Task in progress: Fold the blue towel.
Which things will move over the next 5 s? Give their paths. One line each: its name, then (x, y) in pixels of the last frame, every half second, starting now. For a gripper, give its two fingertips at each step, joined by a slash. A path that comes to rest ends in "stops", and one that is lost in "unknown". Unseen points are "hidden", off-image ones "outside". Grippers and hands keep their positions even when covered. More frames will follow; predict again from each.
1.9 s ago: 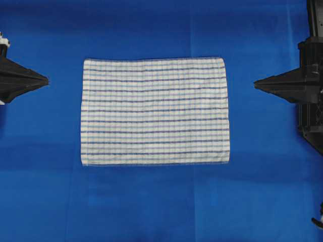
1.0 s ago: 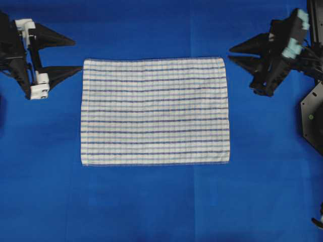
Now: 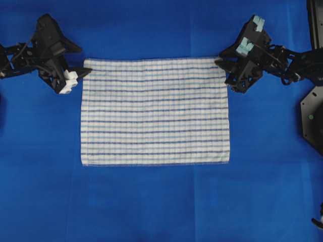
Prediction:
blue-striped white towel: (155, 111) (155, 109) (154, 107) (154, 104) (154, 112) (154, 132) (154, 132) (154, 132) (154, 133) stops
robot's left gripper: (80, 49)/(92, 72) (87, 61)/(88, 63) (87, 60)/(88, 62) (85, 54)/(86, 56) (85, 79)/(86, 82) (77, 125)/(76, 129) (87, 138)/(86, 142) (87, 152)/(86, 155) (88, 148)/(83, 167) (88, 119)/(84, 149) (86, 100)/(87, 128)
robot's right gripper: (215, 67)/(227, 50) (218, 62)/(223, 56) (218, 59)/(223, 52) (221, 54)/(226, 47) (226, 77)/(229, 69) (231, 110)/(233, 102) (223, 128)/(224, 119) (222, 148)/(223, 139) (220, 163)/(223, 138) (218, 141)/(223, 114) (218, 118)/(227, 94)

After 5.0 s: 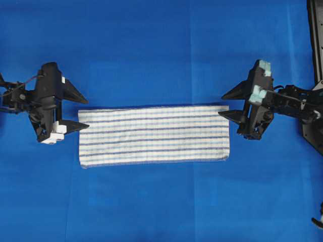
blue-striped white towel: (154, 136) (153, 134) (153, 133) (153, 120) (157, 107) (165, 95) (171, 89) (178, 84) (174, 90) (165, 97) (159, 98)
robot's left gripper: (86, 100)/(87, 128) (85, 114)/(86, 118) (84, 113)/(84, 116) (77, 108)/(77, 112) (95, 115)/(95, 119) (145, 133)/(145, 137) (190, 140)/(190, 145) (204, 142)/(204, 146) (188, 143)/(188, 148) (168, 145)/(168, 149) (154, 138)/(155, 153)
robot's right gripper: (218, 118)/(227, 94) (217, 113)/(222, 101) (219, 111)/(222, 104) (227, 111)/(228, 104) (217, 94)/(219, 87) (194, 50)/(198, 43) (174, 24)/(178, 17) (174, 18)/(178, 11) (164, 26)/(168, 20) (146, 31)/(150, 25) (138, 41)/(145, 28)

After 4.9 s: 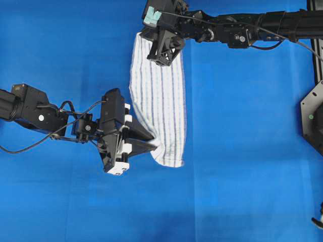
blue-striped white towel: (159, 98) (158, 98) (158, 98) (158, 98) (158, 98) (158, 98) (158, 98) (158, 97) (158, 95) (158, 100) (158, 112)
robot's left gripper: (156, 141)/(156, 150) (133, 131)/(134, 163) (122, 99)/(125, 131) (130, 64)/(137, 96) (131, 19)/(144, 46) (129, 18)/(143, 41) (129, 20)/(142, 41) (137, 31)/(138, 33) (138, 31)/(139, 33) (140, 28)/(141, 31) (144, 68)/(145, 71)
robot's right gripper: (140, 37)/(144, 29) (136, 45)/(149, 20) (162, 42)/(175, 14) (167, 42)/(180, 15) (170, 35)/(185, 11) (170, 37)/(185, 14) (169, 40)/(184, 18) (173, 36)/(178, 29) (173, 33)/(178, 26) (175, 30)/(180, 22) (179, 66)/(183, 57)

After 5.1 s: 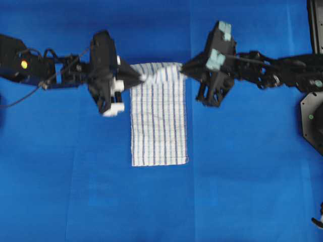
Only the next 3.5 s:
blue-striped white towel: (158, 114) (158, 126) (158, 130) stops
robot's left gripper: (145, 80)/(145, 83) (144, 134)/(143, 137) (142, 151)/(141, 154) (142, 146)/(140, 168) (127, 129)/(122, 161) (85, 104)/(80, 136) (52, 96)/(46, 128) (45, 88)/(41, 120)
robot's right gripper: (181, 75)/(185, 66) (182, 119)/(185, 109) (179, 140)/(182, 130) (178, 149)/(182, 138) (190, 143)/(196, 112) (239, 118)/(242, 85) (251, 117)/(254, 87) (251, 112)/(256, 82)

